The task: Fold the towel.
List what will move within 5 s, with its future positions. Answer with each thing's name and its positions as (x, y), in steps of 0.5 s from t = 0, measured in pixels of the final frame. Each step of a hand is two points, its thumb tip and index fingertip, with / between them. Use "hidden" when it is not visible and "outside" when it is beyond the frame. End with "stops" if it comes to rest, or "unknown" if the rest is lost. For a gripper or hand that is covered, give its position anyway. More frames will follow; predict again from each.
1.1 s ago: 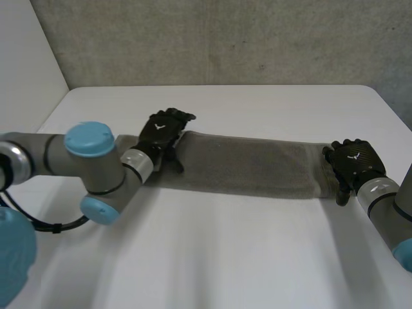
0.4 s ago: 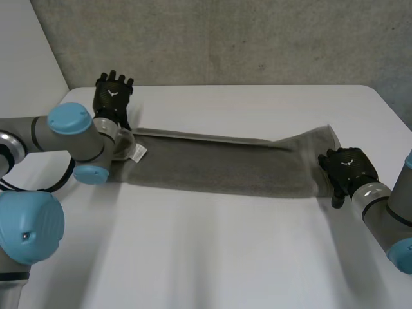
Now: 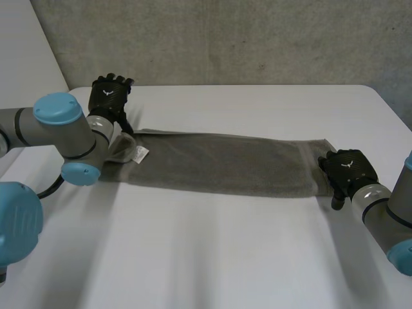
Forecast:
gray towel: (221, 164) (222, 164) (222, 164) (221, 164) (221, 164) (221, 164) (221, 164) (220, 164) (220, 164) (224, 164) (236, 165)
left hand: (132, 133)/(133, 81) (145, 156)/(153, 105) (149, 156)/(158, 105) (142, 135)/(152, 82) (151, 169)/(160, 121) (118, 145)/(123, 98) (126, 164)/(133, 116) (118, 158)/(125, 111) (108, 168)/(115, 119) (109, 181)/(120, 128) (114, 170)/(122, 113)
right hand: (337, 207)/(321, 160) (335, 208)/(319, 161) (335, 208)/(319, 161) (335, 209)/(319, 162) (335, 210)/(319, 164) (335, 210)/(319, 164) (335, 211)/(319, 164) (334, 212)/(317, 165) (333, 208)/(317, 164) (325, 187)/(309, 149) (308, 148)/(291, 116)

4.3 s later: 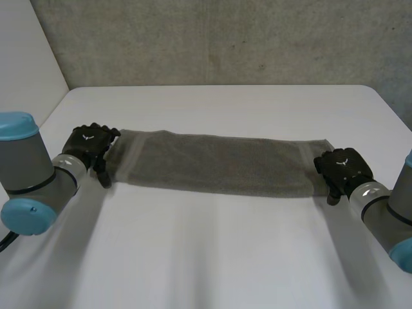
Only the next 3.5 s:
gray towel: (220, 164) (231, 165) (243, 166) (223, 170) (223, 170) (223, 170) (241, 180) (246, 192)
left hand: (107, 185)/(119, 134) (112, 174)/(121, 119) (117, 163)/(123, 104) (132, 147)/(135, 85) (190, 186)/(205, 124) (183, 183)/(189, 130) (172, 177)/(176, 119) (164, 157)/(165, 94)
right hand: (332, 202)/(317, 162) (315, 164)/(298, 129) (298, 125)/(280, 97) (193, 181)/(167, 151) (293, 198)/(272, 146) (288, 211)/(273, 169) (311, 215)/(297, 182) (281, 202)/(262, 170)

